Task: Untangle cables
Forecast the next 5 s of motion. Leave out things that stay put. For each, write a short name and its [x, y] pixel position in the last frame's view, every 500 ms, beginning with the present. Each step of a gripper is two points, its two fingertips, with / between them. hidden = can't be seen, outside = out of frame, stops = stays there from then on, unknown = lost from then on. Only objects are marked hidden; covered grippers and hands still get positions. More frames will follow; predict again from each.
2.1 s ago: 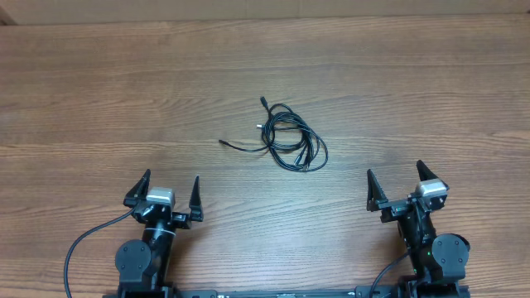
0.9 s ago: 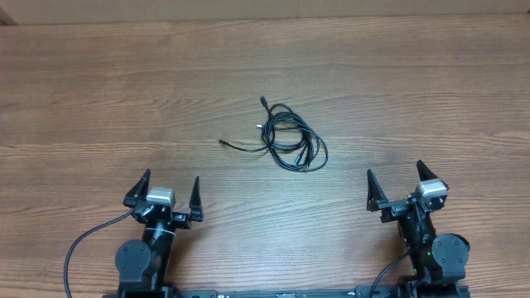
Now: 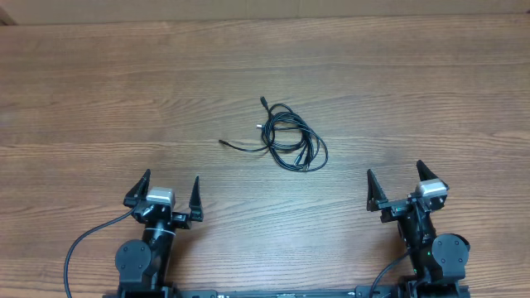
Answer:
robot's left gripper: [151, 172]/[196, 178] [151, 172]/[196, 178] [152, 173]/[196, 177] [152, 176]/[195, 178] [150, 161]/[193, 160] [146, 162]/[190, 159] [149, 134]/[193, 129] [198, 81]/[242, 83] [253, 110]/[281, 115] [271, 127]/[281, 130] [271, 137]/[271, 137]
robot's right gripper: [372, 171]/[416, 162] [372, 171]/[416, 162] [371, 171]/[414, 162] [375, 167]/[418, 163] [370, 156]/[412, 154] [366, 140]/[407, 140] [362, 140]/[402, 140] [361, 140]/[401, 140] [361, 140]/[401, 140] [361, 141]/[401, 140] [355, 142]/[393, 140]

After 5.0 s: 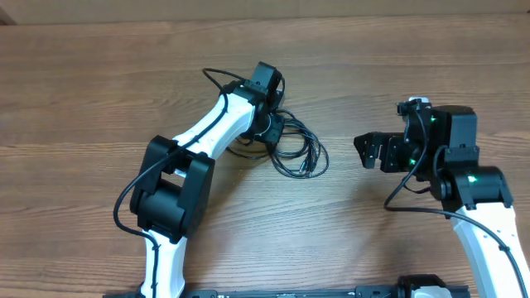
tangled black cables: [291, 144] [299, 131] [298, 136] [293, 142] [291, 144] [289, 145] [290, 147] [297, 149] [312, 149] [302, 158] [284, 170]
robot's left gripper: [270, 137]/[270, 137] [285, 113]/[285, 113] [285, 117]/[285, 117] [260, 118]/[261, 118] [266, 120]/[266, 120] [280, 124]/[280, 124] [294, 123]/[294, 123] [302, 123]/[302, 123] [281, 124]/[281, 124] [234, 118]/[234, 118] [241, 131]/[261, 128]
robot's right gripper: [357, 142]/[396, 140] [326, 140]/[358, 134] [326, 138]/[327, 138] [370, 149]/[370, 149] [335, 128]/[363, 137] [300, 142]/[325, 138] [299, 139]/[313, 135] [301, 133]/[307, 131] [325, 142]/[325, 142] [345, 147]/[345, 147] [305, 158]/[305, 158]

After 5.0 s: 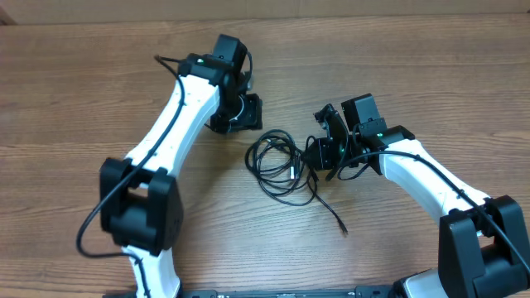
tangled black cables: [284, 170] [286, 169] [287, 168] [289, 169] [279, 153] [285, 140] [297, 137] [292, 139] [284, 142] [287, 142] [279, 132]
robot's left gripper: [241, 131]/[261, 128] [260, 150]/[278, 150] [256, 144]/[274, 147] [263, 155]/[264, 155] [243, 152]/[244, 152] [257, 124]/[257, 124] [286, 115]/[286, 115] [289, 118]/[289, 118] [261, 116]/[261, 116] [278, 113]/[278, 113] [244, 109]/[245, 109]
robot's right gripper: [305, 158]/[305, 158] [308, 157]/[308, 157] [308, 157]/[309, 157] [315, 160]/[315, 160] [369, 157]/[372, 158] [339, 133]/[353, 139] [300, 143]/[311, 144] [345, 153]/[345, 153] [314, 137]/[327, 140] [306, 144]/[307, 144] [365, 138]/[365, 138]

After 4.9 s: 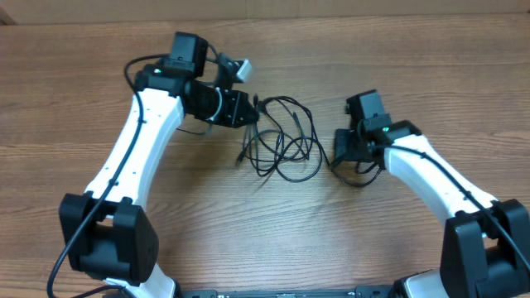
tangled black cables: [288, 142] [262, 125] [268, 157] [277, 169] [287, 174] [291, 176] [291, 176] [291, 173] [295, 159] [300, 150] [306, 145]
robot's left gripper: [254, 116]/[254, 116] [227, 4]/[227, 4] [266, 118]/[270, 118] [229, 122]/[238, 122] [225, 134]/[246, 133] [233, 148]/[256, 147] [237, 152]/[259, 151] stops
robot's right gripper: [348, 147]/[348, 147] [376, 123]/[376, 123] [382, 129]/[385, 130] [338, 144]/[365, 150] [352, 148]/[382, 153] [351, 158]/[379, 160] [351, 166]/[377, 165] [366, 168]/[366, 168] [386, 51]/[386, 51] outside [482, 64]/[482, 64]

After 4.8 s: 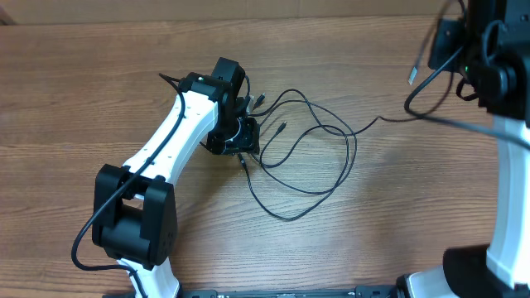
tangled black cables: [303, 144] [310, 146] [313, 147] [313, 147] [315, 148] [316, 149] [309, 138] [294, 132] stops
robot's left gripper: [237, 153]/[258, 152] [261, 134]/[285, 133] [320, 140]/[352, 155] [333, 164]/[358, 179] [340, 188]/[351, 196] [341, 191]/[341, 191] [290, 146]/[291, 147] [198, 102]/[198, 102] [204, 100]/[231, 91] [264, 153]/[283, 151] [266, 166]/[282, 164]
robot's right gripper: [461, 44]/[461, 44] [511, 89]/[521, 95] [480, 78]/[521, 107] [477, 78]/[518, 107] [478, 76]/[518, 105] [477, 77]/[518, 106] [476, 76]/[516, 105] [466, 73]/[505, 101] stops

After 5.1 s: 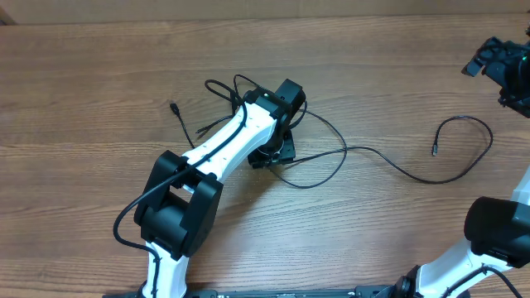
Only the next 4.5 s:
tangled black cables: [295, 136] [295, 136] [291, 134] [275, 130] [267, 128] [266, 130] [268, 131] stops
robot's left gripper: [264, 166]/[281, 163] [267, 173]/[283, 170] [265, 172]/[266, 172] [214, 124]/[215, 124] [174, 120]/[174, 120] [183, 126]/[183, 126] [195, 130]/[195, 130] stops
robot's right gripper: [466, 72]/[505, 100] [466, 72]/[505, 101] [466, 72]/[505, 100] [436, 79]/[475, 105] [353, 109]/[387, 130] [325, 141]/[359, 160] [341, 136]/[362, 157] [366, 145]/[368, 148] [378, 148]/[379, 150] [361, 141]/[379, 164]

